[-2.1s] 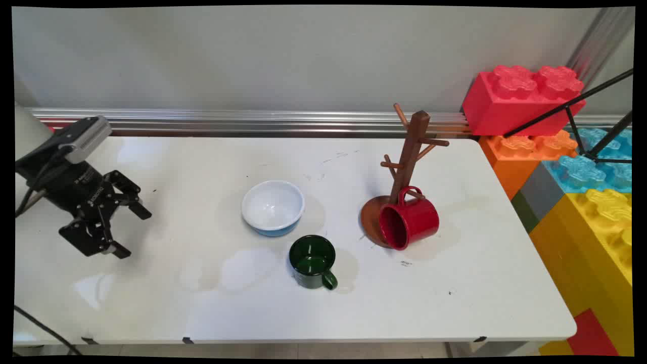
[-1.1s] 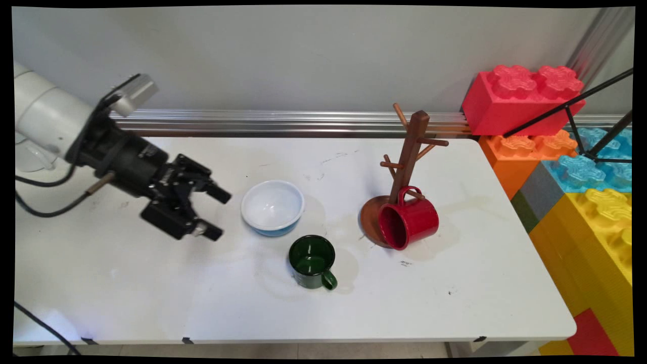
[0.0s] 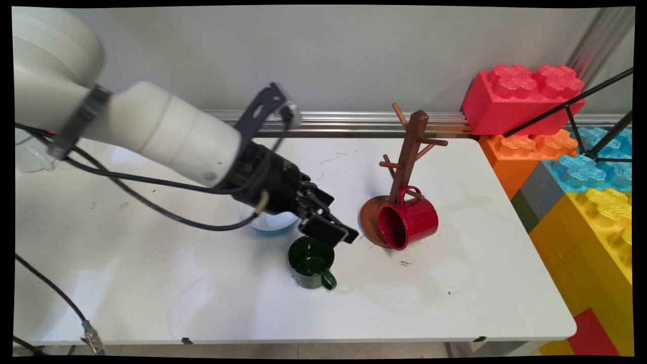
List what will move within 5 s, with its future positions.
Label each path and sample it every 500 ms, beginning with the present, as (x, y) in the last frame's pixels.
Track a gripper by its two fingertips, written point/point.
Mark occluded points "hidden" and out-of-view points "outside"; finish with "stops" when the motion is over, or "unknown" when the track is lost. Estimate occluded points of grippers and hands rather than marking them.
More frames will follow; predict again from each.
robot gripper: (354, 239)/(332, 201) (374, 247)/(351, 211) (395, 252)/(371, 221) (409, 255)/(384, 225) (416, 256)/(391, 226) (424, 258)/(399, 226) (430, 255)/(403, 226) (433, 253)/(406, 226) (437, 249)/(410, 223) (440, 245)/(414, 220) (431, 237)/(415, 222)

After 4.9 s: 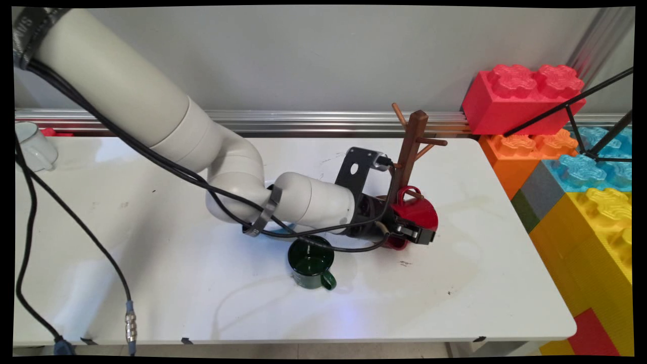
red mug: (409, 220) (411, 217) (418, 215) (429, 223) (433, 239) (417, 233) (404, 219) (373, 206) (330, 195) (283, 189) (232, 188)
robot gripper: (433, 238)/(416, 221) (418, 232)/(413, 226) (426, 232)/(420, 226) (436, 240)/(430, 234) (439, 258)/(433, 251) (421, 253)/(415, 246) (406, 239)/(402, 233) (373, 226)/(370, 220) (327, 214)/(325, 208) (274, 210)/(275, 204) (218, 210)/(221, 204)

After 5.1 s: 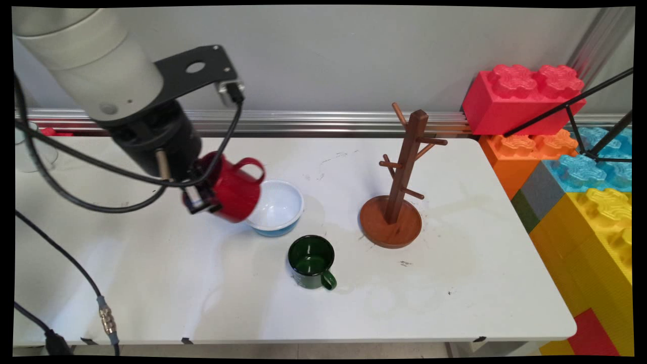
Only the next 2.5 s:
red mug: (225, 188) (189, 199) (196, 217) (211, 243) (220, 256) (230, 262)
robot gripper: (210, 210)/(214, 204) (170, 224)/(175, 217) (178, 245)/(183, 238) (198, 272)/(202, 265) (211, 283)/(214, 276) (225, 288)/(228, 281)

